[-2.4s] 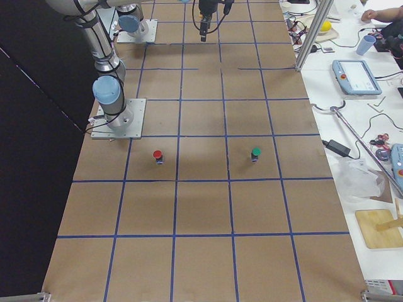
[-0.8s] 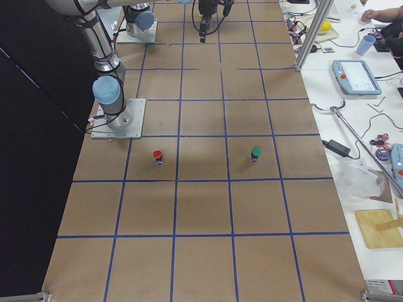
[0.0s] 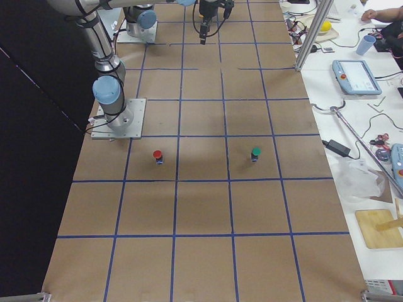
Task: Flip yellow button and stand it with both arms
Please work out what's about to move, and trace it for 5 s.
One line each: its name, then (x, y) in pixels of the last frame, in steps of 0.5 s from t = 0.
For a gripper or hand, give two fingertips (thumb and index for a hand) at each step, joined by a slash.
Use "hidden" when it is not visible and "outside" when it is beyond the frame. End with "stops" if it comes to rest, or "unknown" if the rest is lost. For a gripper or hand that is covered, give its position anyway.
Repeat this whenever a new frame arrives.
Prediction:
robot's left gripper: (208, 5)/(198, 6) (208, 7)/(197, 9) (207, 9)/(198, 10) (205, 9)/(201, 10) (205, 10)/(201, 10) (206, 5)/(203, 3) outside outside outside outside outside
robot's right gripper: (207, 33)/(203, 44) (205, 36)/(200, 47) (204, 36)/(199, 47) (204, 37)/(199, 48) (204, 37)/(199, 48) (208, 32)/(200, 44) (220, 16)/(205, 28) outside/(201, 6) outside outside outside

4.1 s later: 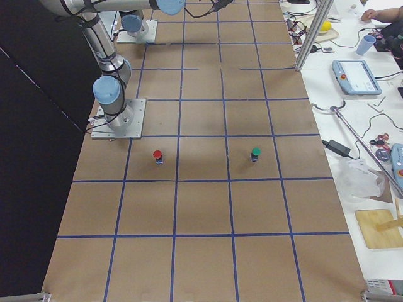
yellow push button: hidden hidden hidden hidden hidden hidden hidden hidden (222, 50) (219, 85) (216, 120)
human hand: (365, 20)/(362, 20) (365, 20)/(362, 20) (365, 20)/(362, 20) (365, 20)/(362, 20) (365, 20)/(362, 20) (365, 20)/(362, 20) (365, 20)/(362, 20) (365, 20)/(362, 20) (364, 18)/(361, 18) (360, 13)/(357, 12) (355, 8)/(352, 6)
robot's left gripper: outside outside outside outside outside outside outside outside (216, 9)/outside (219, 8)/(221, 4) (222, 3)/(225, 4)
robot's right gripper: outside outside outside outside outside outside outside (233, 12)/(226, 18) (225, 44)/(223, 52) (226, 81)/(229, 88) (218, 115)/(224, 120)

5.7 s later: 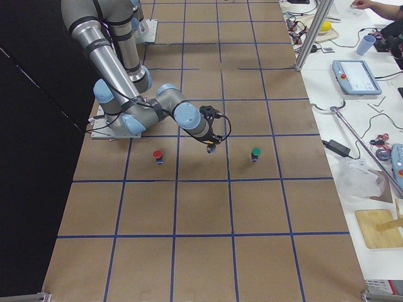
robot's left gripper: (223, 3)/(226, 4) outside/(225, 3) outside outside stops
robot's right gripper: (208, 138)/(216, 141) (209, 142)/(217, 145) (206, 146)/(213, 150) (204, 145)/(212, 149) (201, 142)/(215, 154) (208, 131)/(219, 146) (212, 91)/(213, 109) (209, 52)/(204, 67) (202, 43)/(195, 55) (201, 43)/(194, 55) (199, 40)/(194, 51)

